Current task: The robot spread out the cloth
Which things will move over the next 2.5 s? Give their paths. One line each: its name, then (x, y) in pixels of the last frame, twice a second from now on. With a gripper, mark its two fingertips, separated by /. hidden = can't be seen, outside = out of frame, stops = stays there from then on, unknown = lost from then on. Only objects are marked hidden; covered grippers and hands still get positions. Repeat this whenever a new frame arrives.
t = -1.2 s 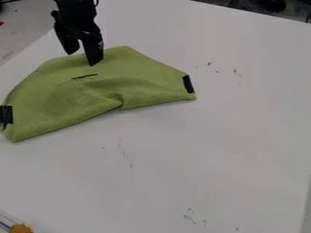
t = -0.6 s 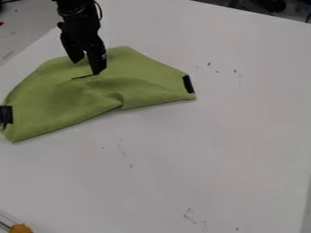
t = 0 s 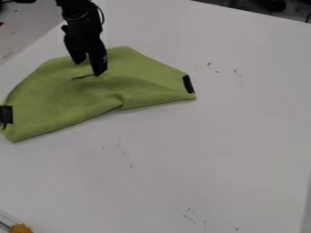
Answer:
green cloth: (89, 90) (89, 90) (86, 89) (84, 90) (82, 91) (80, 92)
black robot gripper: (80, 62)/(100, 74) (78, 69)/(97, 80) (86, 75)/(93, 78) (91, 79)/(97, 82) (96, 82)/(101, 85) (99, 85)/(104, 88)

